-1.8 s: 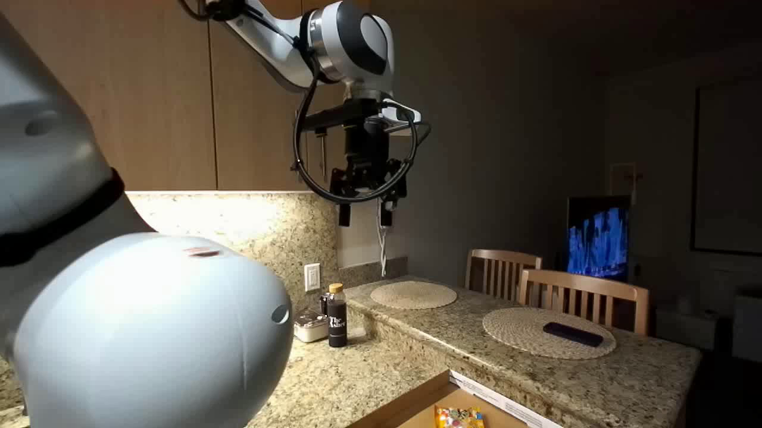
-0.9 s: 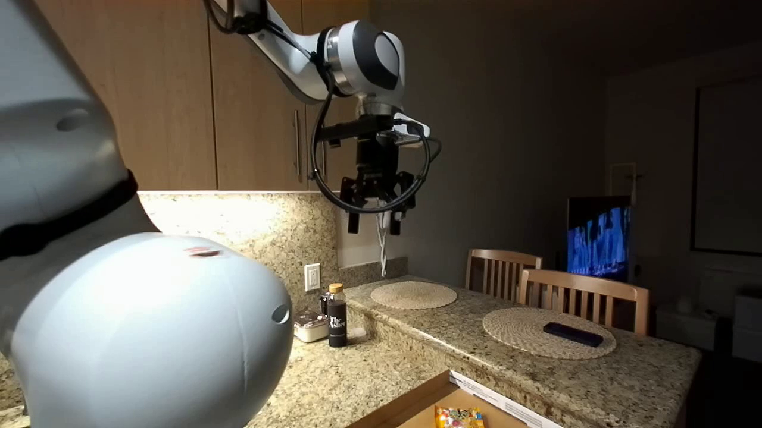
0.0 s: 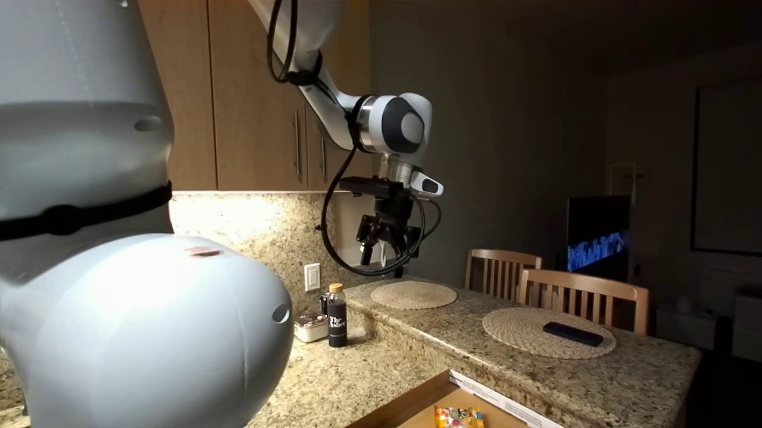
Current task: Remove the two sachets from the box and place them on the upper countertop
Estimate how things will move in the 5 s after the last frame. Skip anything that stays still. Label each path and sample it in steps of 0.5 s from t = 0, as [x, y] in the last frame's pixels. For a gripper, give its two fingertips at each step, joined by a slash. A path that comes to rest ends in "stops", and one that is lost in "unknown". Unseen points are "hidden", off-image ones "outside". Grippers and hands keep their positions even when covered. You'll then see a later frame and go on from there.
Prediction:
gripper: [396, 278]/[367, 266] [415, 309]/[389, 293] [422, 354]/[408, 325] [421, 360]/[411, 329] [453, 410]/[441, 381] [455, 419]/[443, 390] outside/[458, 407] outside outside/[437, 427] outside/[436, 426] outside

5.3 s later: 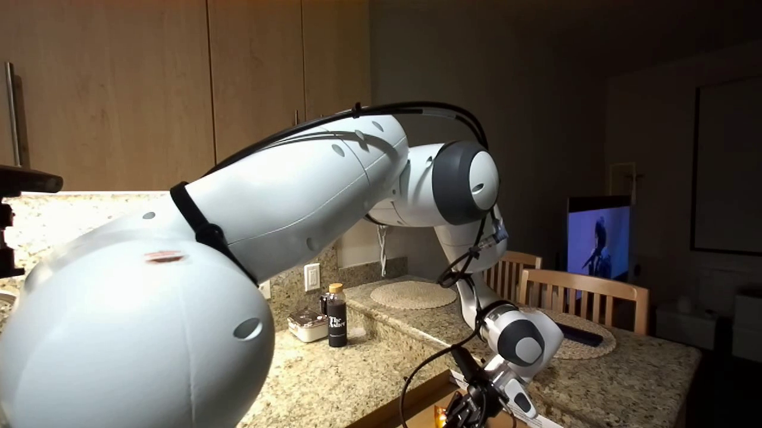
orange snack sachet: hidden [453, 402] [470, 342] [483, 325] [489, 360] [486, 414] [486, 418] stops
gripper: outside [454, 419]/[453, 416] [469, 333]/[468, 330] [493, 307]/[492, 305] [505, 316]/[501, 301] [475, 345]/[470, 319] [448, 374]/[439, 349] [447, 420]/[434, 394] [481, 419]/[464, 394] outside/[472, 410] [480, 426]/[477, 420]

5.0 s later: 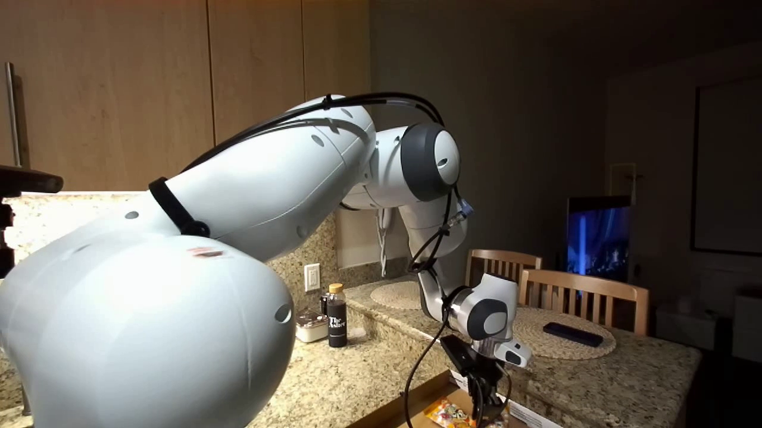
orange snack sachet: [489, 421] [490, 421] [490, 422] [489, 421] [494, 415] [498, 412] [479, 411] [479, 393] [500, 365] [520, 336] [538, 333]
gripper: [480, 426]/[477, 420] [480, 424]/[480, 423] [483, 427]/[479, 419] outside/[480, 411] [490, 427]/[483, 416] [489, 420]/[489, 420] [463, 420]/[463, 420] [457, 380]/[457, 379] [477, 346]/[477, 346] [507, 329]/[507, 329] [523, 327]/[522, 326]

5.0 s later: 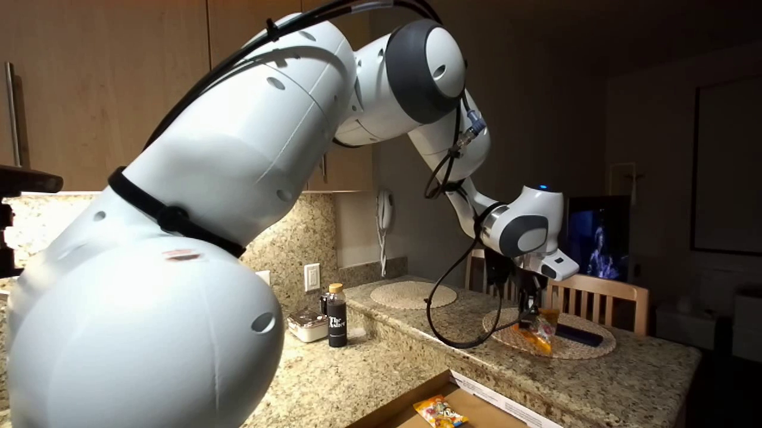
orange snack sachet: [538, 333] [552, 359] stops
gripper: [523, 327]/[522, 326] [526, 331]/[523, 317] [491, 351]/[485, 329] [443, 384]/[434, 363] [436, 418]/[427, 395] [450, 422]/[442, 397] outside/[447, 403] outside/[454, 411] [459, 425]/[457, 414] stops

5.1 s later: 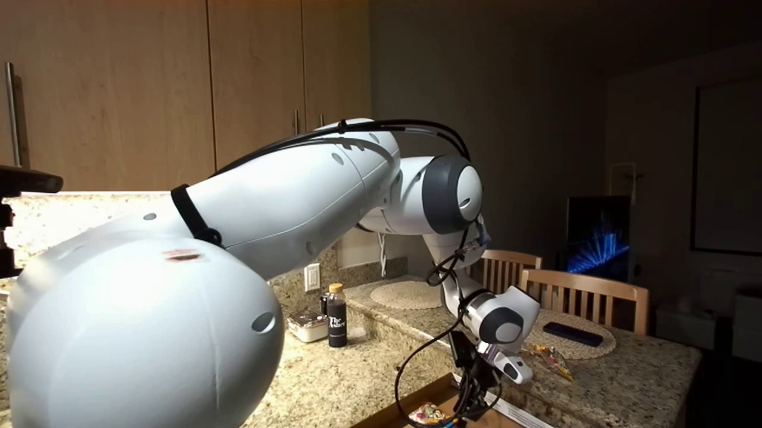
orange snack sachet: [433, 418] [432, 421] [431, 422] [431, 421] [431, 419] [430, 413] [433, 402] [449, 362] [481, 323] [509, 330] [518, 347]
gripper: [460, 426]/[457, 414] outside/[449, 410] outside/[431, 412] outside/[434, 407] outside/[435, 413] [442, 425]/[439, 418] [441, 420]/[440, 418] [459, 372]/[458, 370] [496, 324]/[496, 323] [523, 318]/[521, 313] [526, 321]/[521, 302]

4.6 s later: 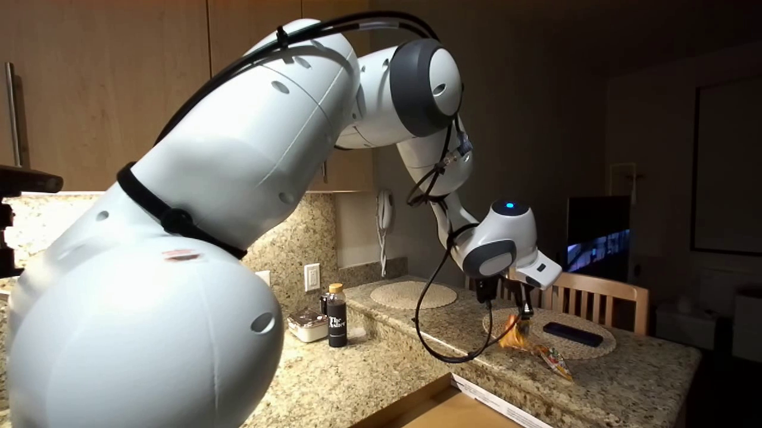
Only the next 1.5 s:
orange snack sachet: [513, 334] [519, 350] stops
gripper: [524, 318]/[522, 311] [525, 322]/[520, 301] [493, 352]/[487, 325] [494, 390]/[471, 364]

